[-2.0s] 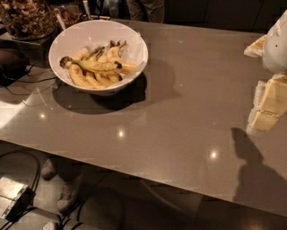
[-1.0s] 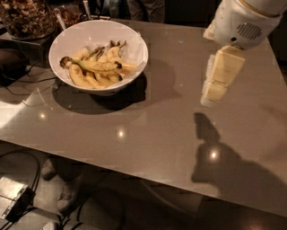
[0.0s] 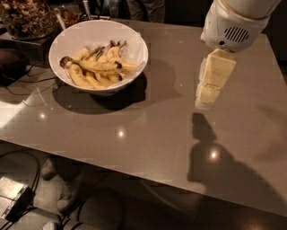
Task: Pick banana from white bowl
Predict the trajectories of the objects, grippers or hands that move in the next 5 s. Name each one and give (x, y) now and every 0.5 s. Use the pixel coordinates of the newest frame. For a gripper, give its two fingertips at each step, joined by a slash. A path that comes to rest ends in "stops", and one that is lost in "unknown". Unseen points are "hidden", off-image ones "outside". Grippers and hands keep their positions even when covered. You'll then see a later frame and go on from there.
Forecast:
robot gripper with beige fingers: (201, 107)/(202, 39) (176, 96)/(177, 40) (159, 89)/(161, 39) (143, 82)/(148, 35) (125, 72)/(134, 32) (113, 71)/(127, 43) (102, 71)/(116, 47) (103, 72)/(116, 49) (103, 73)/(115, 52) (102, 73)/(113, 54) (100, 71)/(110, 55)

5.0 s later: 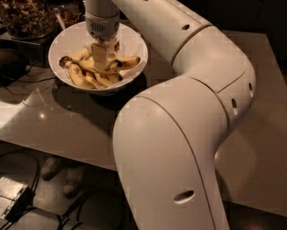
banana with long green stem: (94, 66) (94, 66) (94, 66) (94, 66) (94, 66) (94, 66) (94, 66) (98, 63) (103, 61) (108, 60) (115, 62)
curved yellow banana: (122, 60) (122, 58) (124, 59) (124, 59) (124, 59) (119, 56) (114, 53) (118, 55) (122, 57) (124, 59) (125, 59)
robot gripper with beige fingers: (100, 71)/(110, 55) (99, 69)/(107, 53) (98, 67)/(105, 50) (97, 68)/(103, 51) (95, 71)/(100, 54) (94, 73)/(99, 57) (94, 76)/(98, 59) (96, 73)/(100, 57) (97, 69)/(101, 55) (100, 67)/(104, 53) (103, 66)/(108, 52)

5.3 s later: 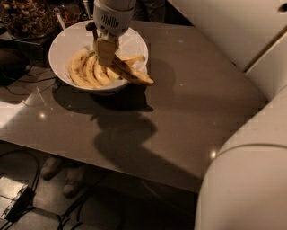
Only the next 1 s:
banana with long green stem: (119, 63) (124, 70) (130, 75)
robot gripper with beige fingers: (105, 65)/(110, 52) (109, 70)/(114, 57) (114, 75)/(120, 62)

